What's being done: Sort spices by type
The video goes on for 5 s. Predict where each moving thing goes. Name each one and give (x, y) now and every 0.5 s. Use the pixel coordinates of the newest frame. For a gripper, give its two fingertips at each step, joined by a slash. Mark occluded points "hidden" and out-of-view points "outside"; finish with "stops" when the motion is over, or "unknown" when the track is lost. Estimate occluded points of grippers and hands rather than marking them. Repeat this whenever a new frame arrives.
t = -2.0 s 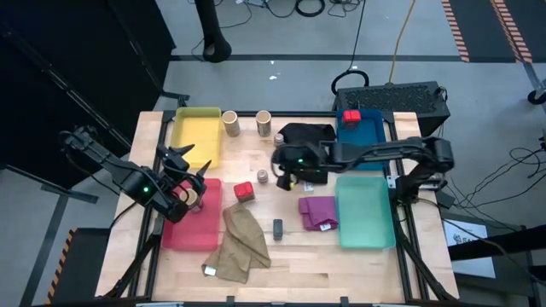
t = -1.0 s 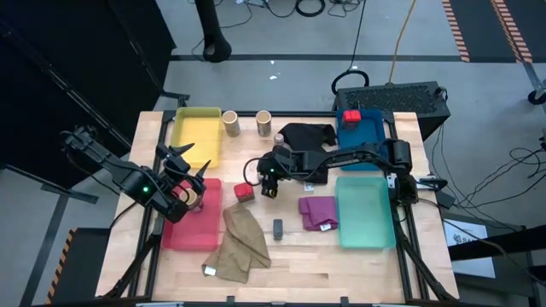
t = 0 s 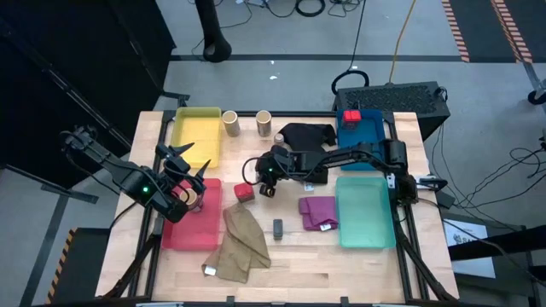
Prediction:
small spice jar with silver lid: hidden hidden (264, 200) (264, 199) hidden hidden hidden hidden hidden hidden (288, 197)
robot's left gripper: (195, 143)/(211, 160) (195, 143)/(211, 160) (195, 144)/(211, 160) (195, 144)/(211, 160) (195, 144)/(211, 160) (195, 144)/(211, 160) (195, 144)/(211, 160) (195, 144)/(211, 160) (202, 150)/(216, 168) (238, 183)/(242, 206) (278, 194)/(277, 217)
robot's right gripper: (260, 174)/(262, 170) (263, 170)/(264, 166) (275, 173)/(275, 173) (265, 194)/(266, 192) (260, 200)/(266, 190) (266, 198)/(272, 187) (271, 198)/(276, 187) (272, 196)/(276, 189) (280, 189)/(283, 181) (290, 191)/(292, 182) (288, 200)/(290, 191)

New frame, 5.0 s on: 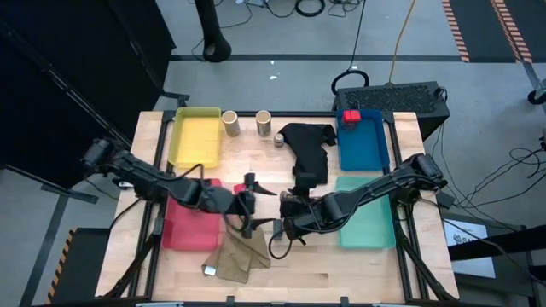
small spice jar with silver lid: (288, 197) (288, 198) (288, 199) (289, 196) (290, 193) (287, 207) (286, 211) (287, 209) (291, 205) hidden hidden
robot's left gripper: (278, 194)/(277, 217) (287, 188)/(287, 209) (288, 193)/(287, 208) (288, 194)/(287, 206) (287, 187)/(287, 199) (285, 205)/(281, 218) (285, 202)/(281, 216) (286, 201)/(282, 215) (287, 197)/(283, 213) (287, 185)/(286, 200) (279, 179)/(278, 194)
robot's right gripper: (288, 200)/(290, 191) (288, 200)/(289, 191) (287, 202)/(288, 193) (286, 204)/(288, 192) (296, 200)/(299, 186) (307, 212)/(313, 197) (290, 219)/(294, 202) (288, 217)/(291, 204) (291, 212)/(293, 202) (337, 208)/(340, 199) (356, 207)/(358, 200)

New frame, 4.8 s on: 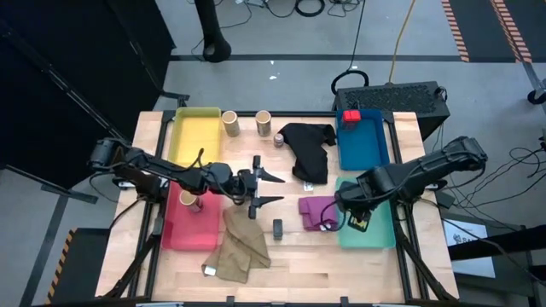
robot's left gripper: (284, 181)/(283, 196) (269, 180)/(267, 196) (260, 187)/(257, 204) (258, 191)/(254, 208) (258, 188)/(255, 204) (257, 187)/(256, 203) (256, 187)/(255, 202) (259, 206)/(257, 221) (264, 223)/(263, 239) (267, 221)/(269, 235) (266, 216)/(270, 227)
robot's right gripper: (359, 212)/(362, 204) (350, 200)/(353, 193) (346, 200)/(350, 191) (345, 201)/(349, 191) (341, 193)/(346, 182) (313, 187)/(317, 174) (308, 205)/(311, 190) (310, 204)/(313, 189) (314, 207)/(317, 192) (327, 201)/(331, 187) (329, 200)/(333, 186)

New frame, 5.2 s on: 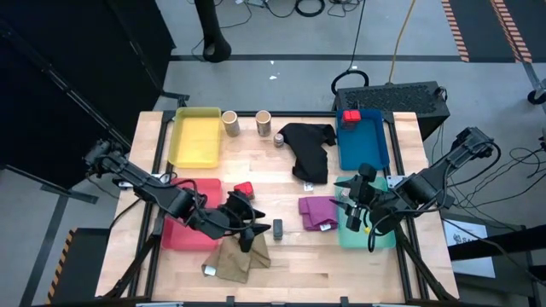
robot's left gripper: (266, 215)/(271, 226) (272, 219)/(280, 230) (274, 220)/(282, 231) (267, 218)/(276, 228) (265, 218)/(275, 228) (264, 218)/(273, 229) (252, 223)/(261, 233) (197, 235)/(206, 246) (185, 230)/(196, 239) (154, 224)/(168, 228) (148, 221)/(162, 225)

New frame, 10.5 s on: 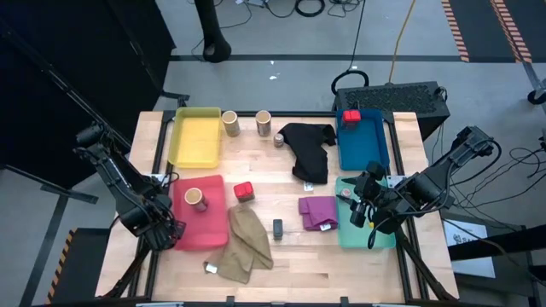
robot's left gripper: (157, 225)/(171, 229) (159, 226)/(172, 231) (163, 226)/(177, 231) (166, 225)/(179, 230) (167, 223)/(180, 227) (170, 225)/(178, 228) (169, 226)/(176, 228) (165, 224)/(173, 228) (166, 213)/(173, 216) (189, 180)/(196, 183) (192, 131)/(199, 133)

